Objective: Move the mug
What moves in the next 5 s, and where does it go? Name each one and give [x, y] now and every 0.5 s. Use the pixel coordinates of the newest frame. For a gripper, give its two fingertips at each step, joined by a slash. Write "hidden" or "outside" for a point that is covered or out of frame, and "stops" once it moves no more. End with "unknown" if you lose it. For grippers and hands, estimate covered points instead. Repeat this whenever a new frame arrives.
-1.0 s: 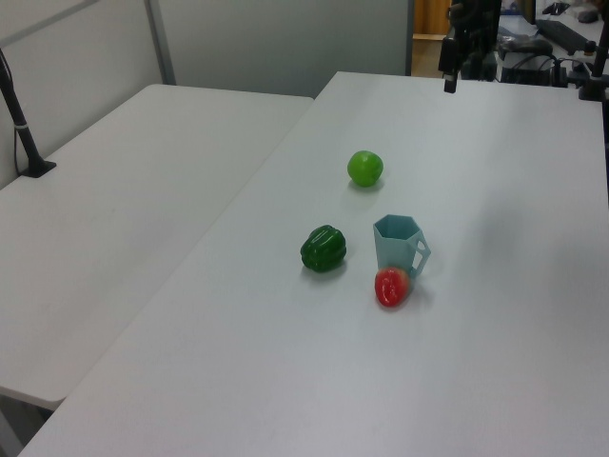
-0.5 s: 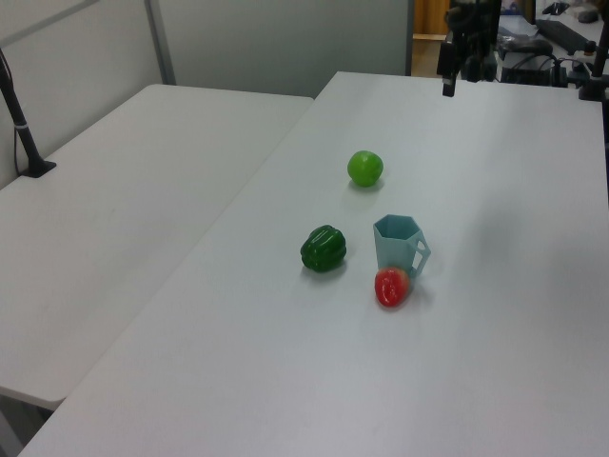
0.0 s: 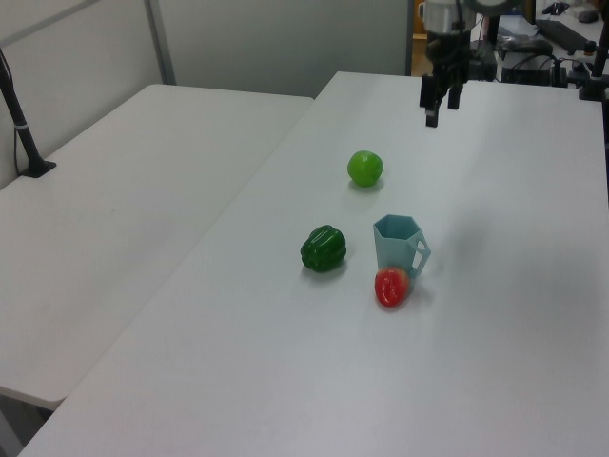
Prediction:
light blue hexagonal mug: [400, 245] [400, 245] [400, 245] [400, 245] [400, 245] [400, 245] [398, 244] [396, 241] [394, 227] [399, 180] [421, 143]
gripper: [452, 109]/[432, 126] [432, 152]/[417, 174] [435, 187]/[417, 212] [443, 204]/[424, 229] [434, 234]/[414, 258] [433, 244]/[418, 263] [430, 252]/[422, 262] [429, 253]/[423, 261] [425, 240]/[418, 247] [426, 188]/[419, 193] [450, 147]/[443, 152]

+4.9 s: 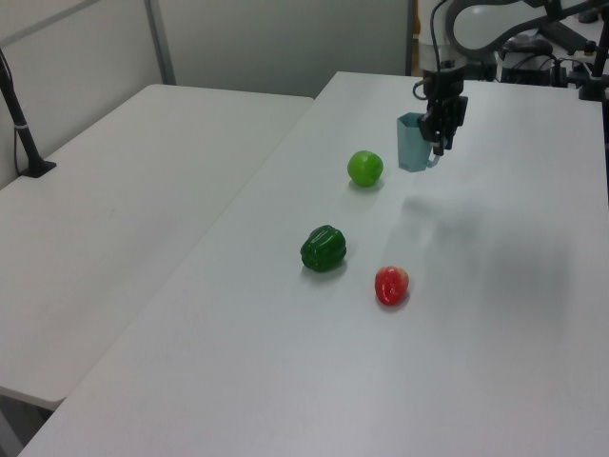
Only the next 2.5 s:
light blue hexagonal mug: [419, 142] [429, 150] [434, 169] stops
gripper: [445, 151]/[438, 156] [457, 155]/[450, 160] [462, 172]/[456, 178] [468, 167]/[451, 182] [463, 131]/[442, 149] [479, 82]/[459, 97]

